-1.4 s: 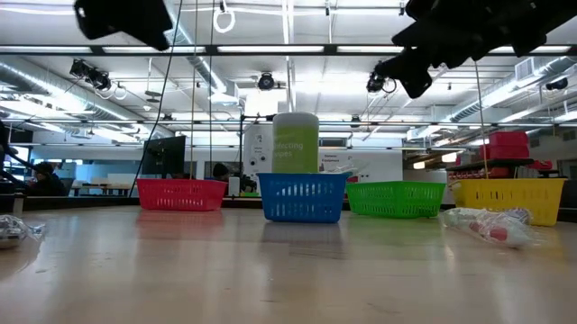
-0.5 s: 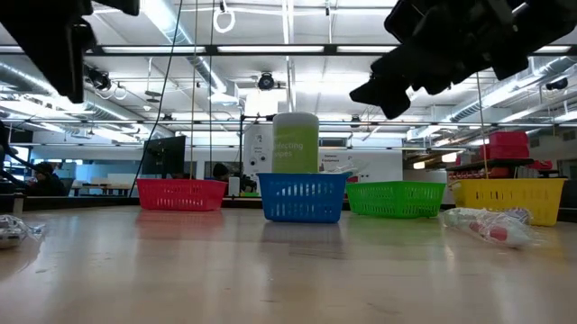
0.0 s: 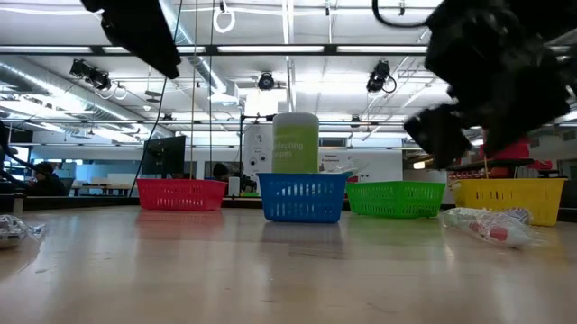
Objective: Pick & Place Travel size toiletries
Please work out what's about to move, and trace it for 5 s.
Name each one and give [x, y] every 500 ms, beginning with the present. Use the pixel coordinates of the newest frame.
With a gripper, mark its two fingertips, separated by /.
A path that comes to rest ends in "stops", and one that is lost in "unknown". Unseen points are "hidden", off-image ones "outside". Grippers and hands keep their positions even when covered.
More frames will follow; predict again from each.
white tube with pink cap: [501, 217] [500, 217] [499, 218] [481, 203] [396, 129] [316, 58] [307, 89] [303, 84] [302, 87] [250, 92] [187, 107]
robot's left gripper: [177, 77]/[178, 64] [189, 80]/[194, 70] [191, 79]/[196, 68] [199, 73]/[204, 61] [240, 41]/[253, 17] [262, 51]/[278, 27] [273, 68]/[292, 43] [275, 75]/[293, 55] [284, 71]/[287, 67] [253, 80]/[253, 80] [171, 93]/[171, 93]
robot's right gripper: [480, 149]/[435, 164] [526, 207]/[480, 202] [525, 232]/[489, 224] [509, 224]/[497, 222] [434, 163]/[433, 163] [313, 51]/[313, 52] [300, 82]/[300, 82] [296, 74]/[297, 74] [294, 73]/[294, 73] [294, 75]/[299, 79] [320, 105]/[324, 104]

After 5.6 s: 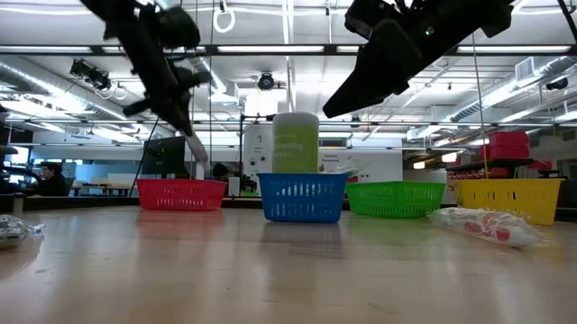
white tube with pink cap: [196, 146] [191, 168] [187, 189] [185, 198] stops
clear plastic pack with red print: [485, 227] [485, 227] [485, 227] [485, 227] [485, 227] [485, 227] [485, 227] [480, 226] [469, 225] [443, 215] [396, 192]
robot's left gripper: [189, 135]/[189, 135] [177, 172]/[178, 172] [169, 174]/[177, 171] [194, 122]/[200, 115] [228, 71]/[231, 60] [277, 89]/[277, 76] [294, 68]/[296, 55] [294, 71]/[296, 57] [294, 71]/[296, 57] [294, 71]/[296, 57] [288, 79]/[294, 67]
robot's right gripper: [325, 111]/[327, 114] [324, 111]/[327, 114] [326, 110]/[327, 116] [337, 122]/[337, 129] [333, 111]/[332, 124] [386, 139]/[370, 144] [449, 134]/[423, 137] [498, 200]/[450, 192] [481, 242]/[453, 234] [466, 219]/[462, 218] [374, 124]/[371, 123]

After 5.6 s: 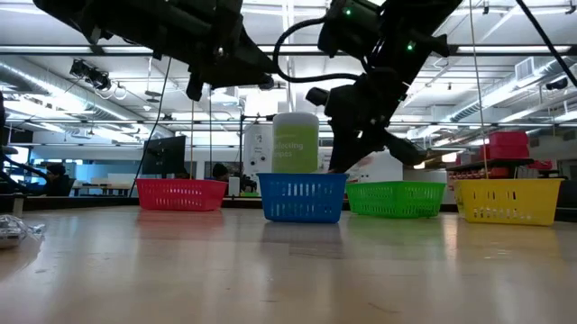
shiny wrapped toiletry packet: [13, 231] [13, 231] [13, 231] [13, 231] [13, 231] [13, 231] [13, 231] [13, 231] [12, 231] [64, 207] [163, 160]
robot's left gripper: [270, 78]/[277, 69] [269, 89]/[277, 79] [269, 91]/[276, 81] [272, 88]/[279, 77] [268, 80]/[274, 68] [269, 75]/[273, 62] [161, 66]/[142, 46] [86, 121]/[33, 96] [32, 240]/outside [88, 218]/[75, 219] [273, 118]/[273, 119]
robot's right gripper: [335, 173]/[333, 171] [329, 175]/[314, 162] [325, 148]/[309, 134] [356, 97]/[344, 107] [324, 63]/[318, 84] [410, 84]/[395, 102] [392, 92]/[380, 106] [392, 93]/[380, 106] [389, 87]/[377, 101] [366, 62]/[355, 81] [335, 89]/[330, 109]

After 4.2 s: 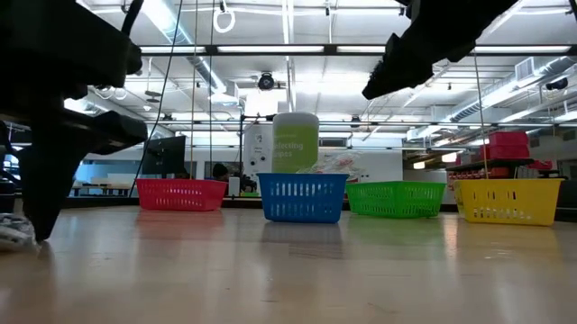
shiny wrapped toiletry packet: [11, 231] [110, 185] [209, 139] [288, 102] [288, 102] [329, 122] [393, 151] [455, 177] [505, 199] [505, 206] [505, 210]
robot's left gripper: [27, 245]/outside [216, 156]/[214, 156] [293, 103]/[295, 104] [296, 101]/[297, 102] [295, 101]/[297, 102] [295, 101]/[300, 102] [296, 105]/[302, 106] stops
robot's right gripper: [379, 81]/[368, 95] [352, 63]/[342, 85] [314, 98]/[322, 110] [304, 84]/[305, 94] [306, 91]/[306, 94] [325, 110]/[325, 113] [435, 109]/[434, 111] [485, 149]/[491, 148] [493, 173]/[505, 169] [431, 119]/[443, 121] [414, 79]/[408, 98]

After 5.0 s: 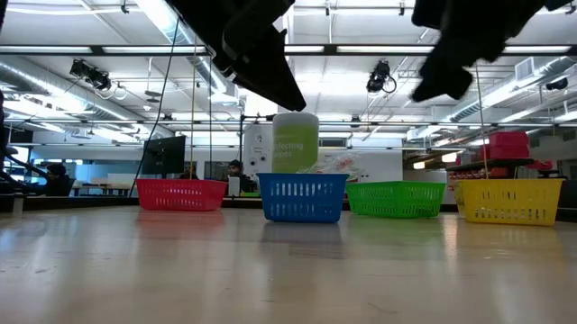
robot's left gripper: [295, 107]/[302, 107] [295, 108]/[303, 106] [295, 108]/[303, 106] [295, 108]/[303, 106] [295, 108]/[303, 106] [309, 97]/[322, 88] [319, 89]/[334, 77] [321, 98]/[335, 89] [325, 94]/[339, 86] [328, 99]/[337, 93] [330, 100]/[332, 99]
robot's right gripper: [414, 79]/[408, 98] outside outside outside outside [491, 154]/[489, 163] [344, 74]/[351, 82] [335, 74]/[341, 82] [329, 72]/[336, 81] stops

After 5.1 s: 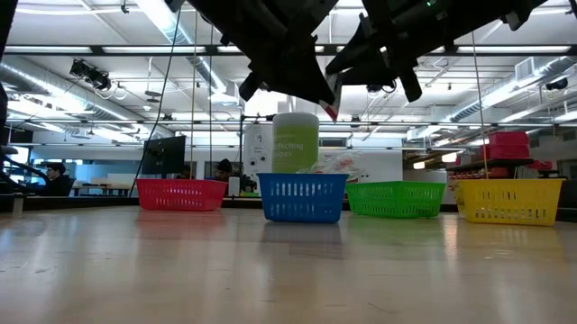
red and white toothpaste box: [331, 95] [284, 106] [236, 117] [195, 133] [182, 165] [178, 179] [178, 195] stops
robot's left gripper: [330, 100]/[331, 100] [327, 105]/[327, 105] [262, 112]/[263, 112] [185, 135]/[185, 135] [169, 165]/[169, 165] [164, 170]/[164, 172] [167, 163]/[166, 170] [178, 109]/[178, 108] [84, 91]/[55, 79] outside outside
robot's right gripper: [327, 71]/[334, 81] [328, 74]/[340, 88] [353, 85]/[367, 99] [356, 91]/[369, 103] [358, 93]/[369, 104] [358, 93]/[370, 105] [359, 95]/[370, 105] [359, 95]/[370, 109] stops

